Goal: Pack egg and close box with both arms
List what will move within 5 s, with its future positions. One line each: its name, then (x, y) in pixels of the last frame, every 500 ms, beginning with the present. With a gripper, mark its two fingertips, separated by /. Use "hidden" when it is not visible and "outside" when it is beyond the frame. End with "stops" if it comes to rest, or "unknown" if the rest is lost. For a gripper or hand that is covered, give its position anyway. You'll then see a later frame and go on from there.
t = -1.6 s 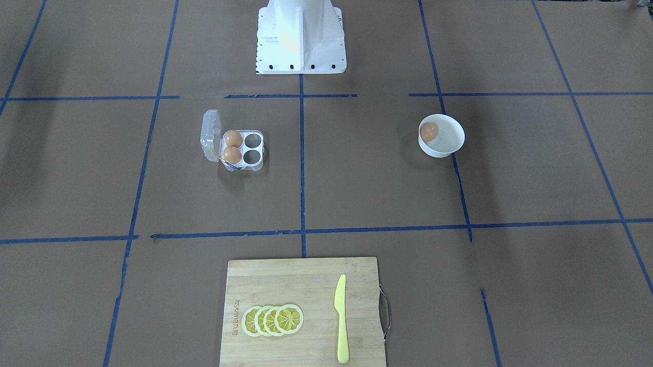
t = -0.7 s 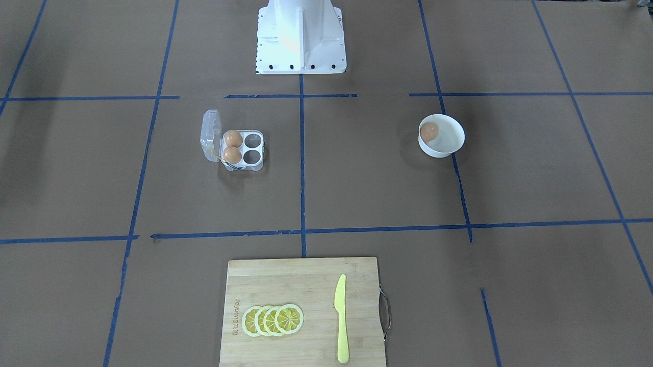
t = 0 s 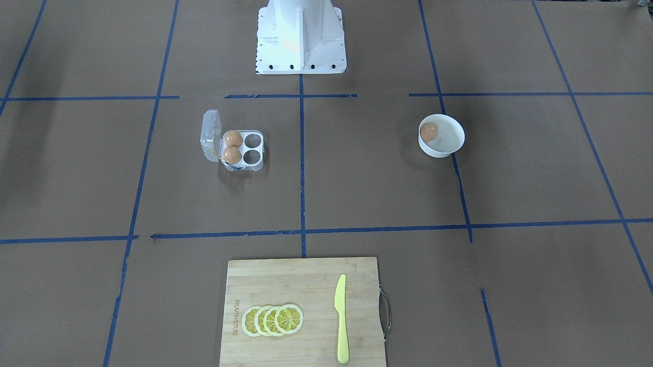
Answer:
robot's left gripper: outside outside outside (611, 155)/(579, 130) (532, 149)/(505, 123) (470, 151)/(449, 128) (454, 148)/(436, 127) (448, 144)/(431, 125) (446, 144)/(430, 126) (441, 142)/(426, 124) (440, 142)/(425, 124)

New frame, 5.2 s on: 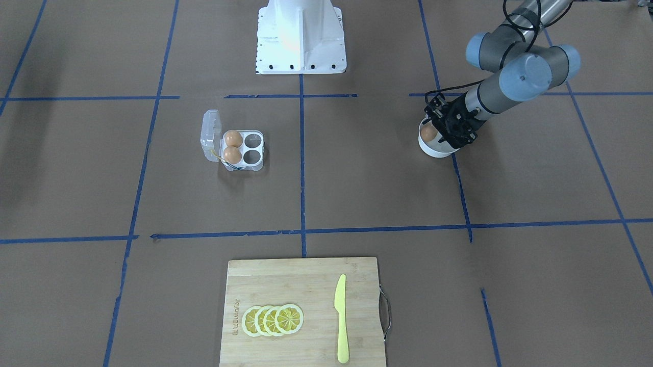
brown egg: (430, 131) (430, 131) (430, 131) (430, 131) (431, 134) (433, 137) (433, 139) (430, 135) (416, 134) (395, 134) (327, 130)
robot's left gripper: (440, 142)/(425, 124) (440, 142)/(425, 125) (439, 142)/(425, 125) (440, 143)/(425, 126) (443, 148)/(427, 132) (442, 148)/(426, 132) (439, 147)/(426, 134) (437, 143)/(425, 131) (441, 137)/(429, 125) (415, 142)/(401, 130) (332, 137)/(317, 127)

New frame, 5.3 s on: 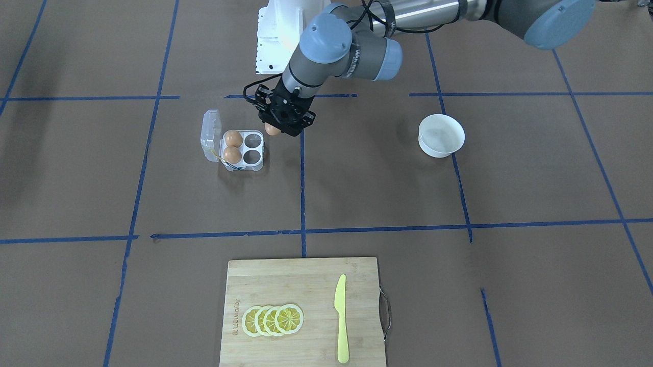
brown egg: (272, 127) (265, 132) (257, 136) (251, 139) stops
robot's left gripper: (284, 132)/(267, 124) (255, 135)/(238, 127) (254, 136)/(237, 128) (262, 142)/(232, 129) (280, 146)/(250, 131) (355, 150)/(326, 132) (454, 171)/(422, 152) (531, 184)/(495, 163) (616, 180)/(569, 161) outside outside
robot's right gripper: outside outside outside outside outside (52, 151)/(18, 155) (180, 158)/(150, 160) (274, 132)/(243, 132) (223, 124)/(191, 120) (76, 119)/(43, 117) outside

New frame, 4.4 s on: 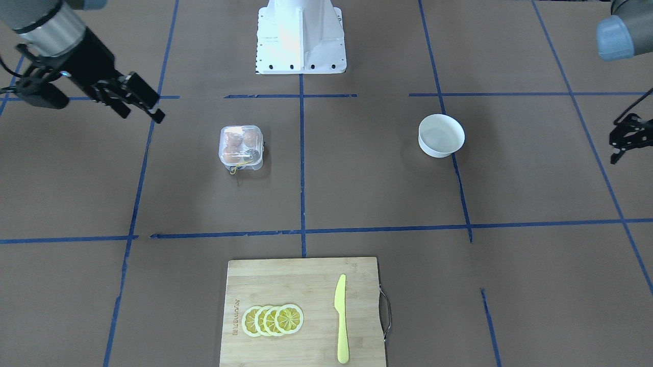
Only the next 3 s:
robot's left gripper: outside/(637, 162) outside outside outside outside stops
robot's right gripper: (122, 122)/(89, 118) outside outside outside outside stops

